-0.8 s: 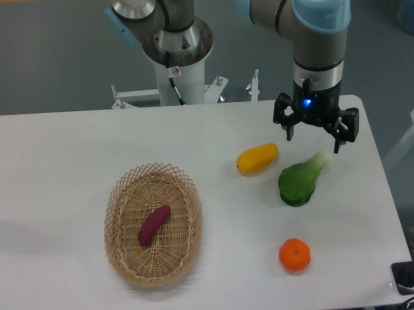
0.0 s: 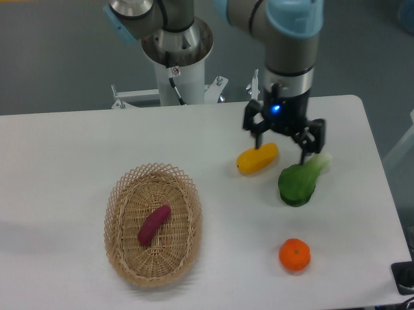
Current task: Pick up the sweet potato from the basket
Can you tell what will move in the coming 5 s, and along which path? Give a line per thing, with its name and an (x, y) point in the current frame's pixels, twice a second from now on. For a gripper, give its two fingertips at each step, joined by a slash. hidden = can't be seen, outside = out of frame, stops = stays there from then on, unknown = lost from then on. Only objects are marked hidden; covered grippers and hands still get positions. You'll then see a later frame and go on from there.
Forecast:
purple sweet potato: (154, 225) (154, 225) (154, 225) (154, 225) (154, 225) (157, 226) (158, 228) (170, 236) (200, 237) (266, 205) (298, 184)
gripper: (301, 160)/(260, 145) (235, 191)/(194, 182) (184, 215)/(148, 201) (163, 230)/(131, 213) (168, 232)/(137, 216) (167, 236)/(141, 222) (160, 233)/(150, 228) (160, 239)/(151, 234) (202, 245)/(191, 240) (273, 208)/(262, 204) (316, 180)/(305, 175)

